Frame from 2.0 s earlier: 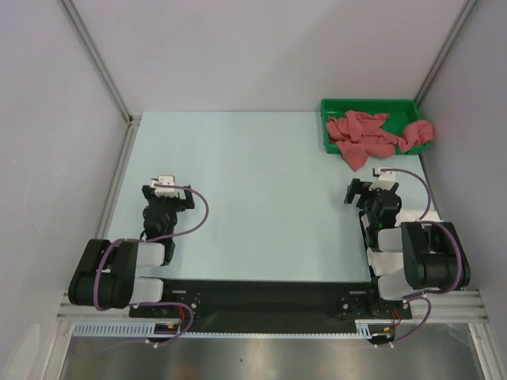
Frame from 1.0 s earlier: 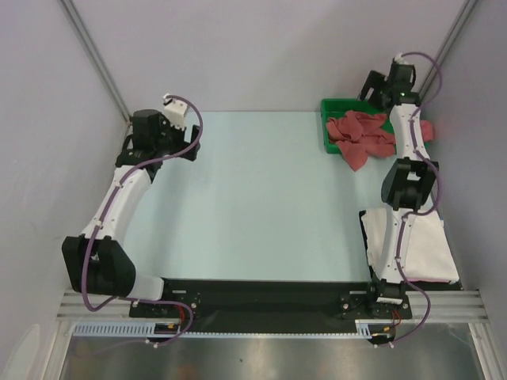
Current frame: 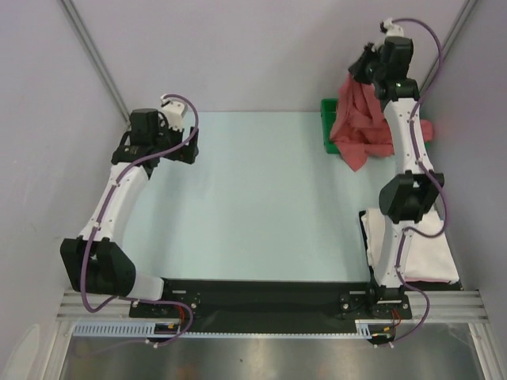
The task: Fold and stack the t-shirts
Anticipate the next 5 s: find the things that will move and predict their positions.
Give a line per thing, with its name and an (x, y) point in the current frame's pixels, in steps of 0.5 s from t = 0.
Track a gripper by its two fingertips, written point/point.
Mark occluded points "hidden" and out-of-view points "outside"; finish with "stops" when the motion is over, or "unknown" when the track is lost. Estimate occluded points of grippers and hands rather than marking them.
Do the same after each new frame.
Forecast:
red t-shirt: (371, 127) (238, 124) (232, 232) (236, 229) (236, 228) (239, 213) (243, 199) (245, 188) (247, 187) (249, 186) (247, 181)
robot's left gripper: (172, 144)/(197, 151) (162, 137)/(188, 144) (167, 159)/(189, 168) (185, 208)/(199, 227) (203, 197)/(217, 212) (212, 208)/(212, 208) (206, 140)/(206, 140) (201, 107)/(216, 121) (197, 173)/(205, 191) (190, 214)/(192, 234) (173, 196)/(173, 196)
robot's right gripper: (349, 69)/(349, 69) (268, 33)/(268, 33) (282, 128)/(282, 128) (297, 137)/(316, 139) (280, 209)/(298, 206) (290, 214)/(290, 214) (314, 179)/(314, 179) (310, 166)/(324, 166) (307, 198)/(323, 198) (304, 211)/(313, 212) (322, 199)/(322, 199)

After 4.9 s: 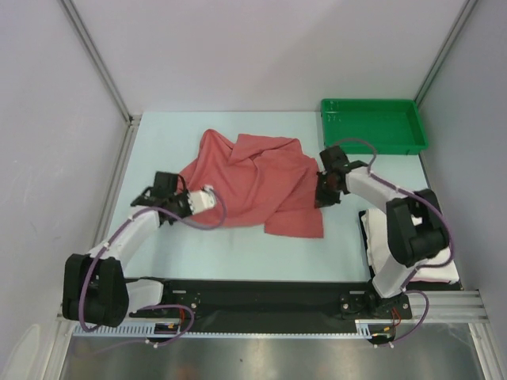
red t-shirt: (250, 185) (229, 152) (221, 136) (238, 89) (241, 144) (239, 170) stops
robot's left gripper: (180, 211)/(180, 211) (120, 128)/(120, 128) (122, 80)/(122, 80) (118, 48)/(118, 48) (176, 181)/(176, 181) (171, 194)/(176, 204) (160, 201)/(168, 212) (166, 200)/(166, 200) (162, 175)/(167, 180) (167, 222)/(174, 234) (166, 221)/(171, 230)
robot's right gripper: (317, 205)/(317, 205) (349, 117)/(349, 117) (323, 56)/(323, 56) (335, 26)/(335, 26) (321, 150)/(321, 150) (320, 179)/(320, 179) (321, 179)/(321, 179) (322, 182)/(322, 182) (320, 184)/(320, 184) stops

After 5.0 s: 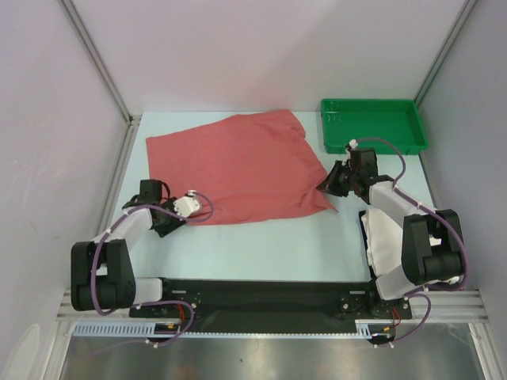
red t-shirt: (238, 170) (238, 168) (240, 177) (231, 130) (230, 84) (241, 145) (240, 193) (238, 188) (236, 183) stops
robot's left gripper: (166, 221)/(171, 230) (152, 212)/(152, 212) (116, 190)/(116, 190) (114, 85)/(114, 85) (93, 43)/(93, 43) (129, 165)/(129, 165) (141, 249)/(141, 249) (141, 215)/(141, 215) (142, 208)/(142, 208) (133, 186)/(144, 196) (152, 226)/(160, 240)
robot's right gripper: (318, 188)/(318, 188) (327, 198)/(327, 198) (335, 187)/(335, 187) (321, 68)/(321, 68) (339, 31)/(339, 31) (337, 157)/(337, 157) (330, 238)/(330, 238) (315, 192)/(315, 192) (310, 176)/(310, 176) (319, 180)/(334, 184) (324, 202)/(332, 206)

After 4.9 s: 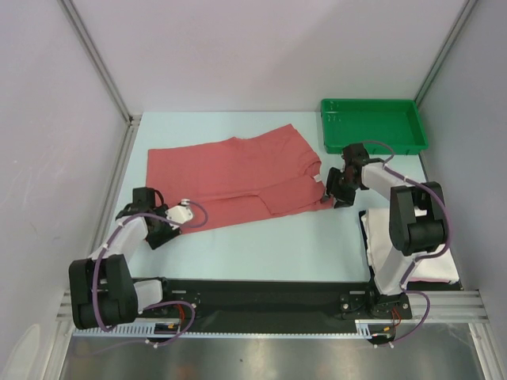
red t-shirt: (235, 182) (239, 186) (248, 205) (247, 209) (247, 211) (247, 211) (247, 214) (246, 220) (246, 227) (246, 227) (247, 210)
robot's left gripper: (153, 228)/(160, 242) (155, 228)/(155, 228) (157, 251)/(158, 253) (136, 177)/(152, 190) (145, 167)/(165, 167) (154, 171)/(171, 168) (170, 166)/(170, 166) (164, 161)/(164, 161) (157, 201)/(157, 201) (157, 203)/(157, 203) (153, 165)/(153, 165)
robot's right gripper: (322, 201)/(334, 206) (330, 215)/(330, 215) (338, 245)/(343, 248) (333, 167)/(339, 169) (313, 142)/(323, 144) (311, 155)/(318, 156) (313, 161)/(313, 161) (318, 159)/(318, 159) (326, 211)/(326, 211) (326, 210)/(326, 210) (323, 150)/(323, 150)

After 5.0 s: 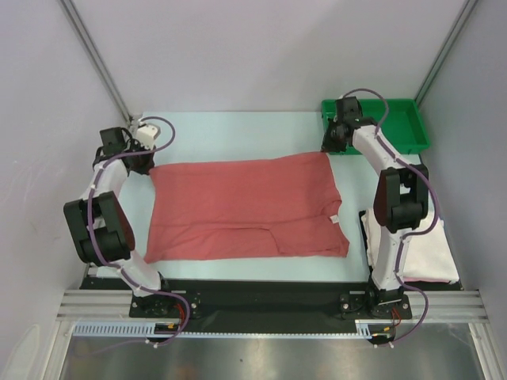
red t-shirt: (247, 209) (247, 218) (246, 224) stops
robot's left gripper: (153, 165)/(153, 165) (159, 198)/(159, 198) (159, 207)/(160, 207) (152, 197)/(160, 206) (158, 207)/(165, 215) (161, 213)/(162, 214) (162, 216)/(162, 216) (157, 219)/(161, 225) (172, 188)/(178, 195) (247, 198)/(254, 207) (269, 205)/(275, 212)
robot's right gripper: (323, 151)/(323, 151) (329, 198)/(329, 198) (328, 208)/(328, 208) (294, 187)/(301, 187) (257, 204)/(263, 200) (262, 209)/(262, 208) (264, 214)/(264, 214) (261, 226)/(268, 220) (310, 193)/(312, 193) (323, 204)/(330, 206) (327, 210)/(328, 210)

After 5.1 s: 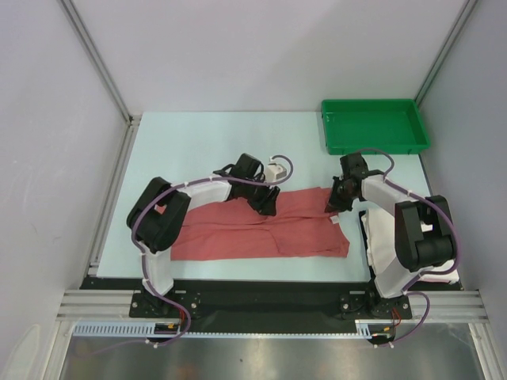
red t-shirt: (246, 226) (246, 226) (246, 226) (246, 226) (246, 226) (244, 226) (239, 224) (241, 215) (257, 202) stops
robot's left gripper: (270, 207)/(276, 214) (272, 211)/(272, 211) (267, 210)/(271, 216) (233, 182)/(242, 190) (154, 187)/(170, 195) (165, 200)/(165, 200) (163, 232)/(163, 232) (187, 252)/(187, 252) (218, 250)/(219, 252) (228, 249)/(229, 255) (211, 243)/(213, 263)
robot's right gripper: (327, 210)/(327, 210) (331, 215)/(331, 215) (329, 215)/(332, 216) (337, 210)/(349, 215) (337, 244)/(347, 249) (340, 246)/(340, 246) (326, 201)/(326, 201) (303, 152)/(303, 152) (299, 131)/(299, 131) (295, 117)/(306, 121) (306, 107)/(318, 111)

